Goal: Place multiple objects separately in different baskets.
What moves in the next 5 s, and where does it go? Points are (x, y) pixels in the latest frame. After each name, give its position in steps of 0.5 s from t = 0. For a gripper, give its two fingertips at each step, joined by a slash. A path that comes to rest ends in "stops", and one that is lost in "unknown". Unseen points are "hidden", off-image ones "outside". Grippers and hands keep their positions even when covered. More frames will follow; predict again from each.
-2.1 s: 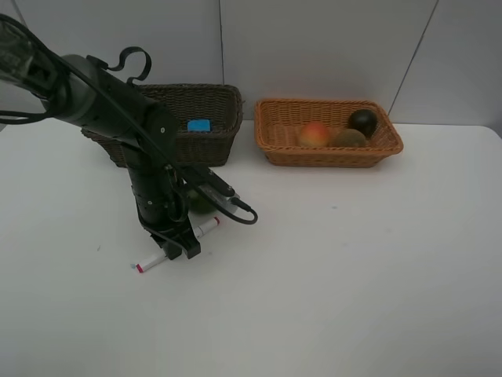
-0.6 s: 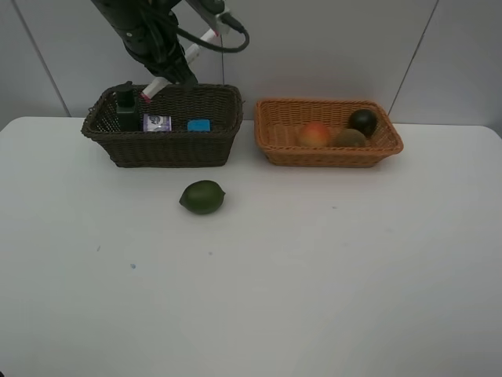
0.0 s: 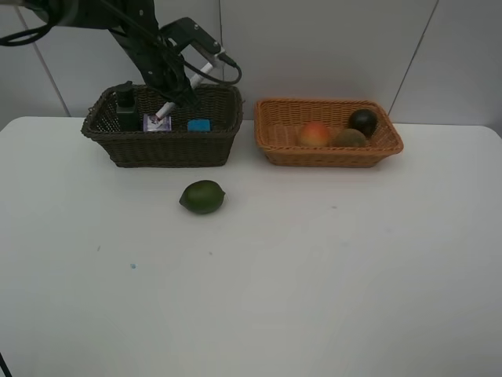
white marker with red ends: (185, 90) (189, 105) (192, 120) (196, 135) stops
black robot gripper: (192, 106)/(182, 99) (193, 110)/(182, 101) (195, 113)/(183, 104) (196, 117)/(183, 106) (197, 111)/(184, 99) (201, 141)/(193, 125) (199, 175)/(192, 158) (198, 204)/(193, 186) (202, 217)/(197, 194) stops

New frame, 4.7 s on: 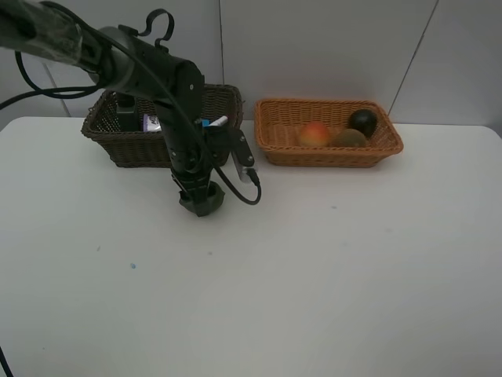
green lime: (202, 197) (201, 198) (216, 155) (254, 68) (278, 64) (284, 109) (283, 116) (286, 129) (278, 130) stops
brown kiwi: (350, 141) (350, 141) (350, 141) (350, 141) (350, 141) (350, 141) (350, 141) (357, 141) (369, 140) stops
black robot gripper: (204, 215)/(198, 196) (203, 217)/(197, 197) (219, 172)/(211, 154) (259, 85)/(249, 67) (285, 80)/(273, 65) (292, 118)/(278, 107) (291, 122)/(278, 112) (295, 123)/(277, 115) (285, 109)/(270, 99) (252, 37)/(243, 29) outside

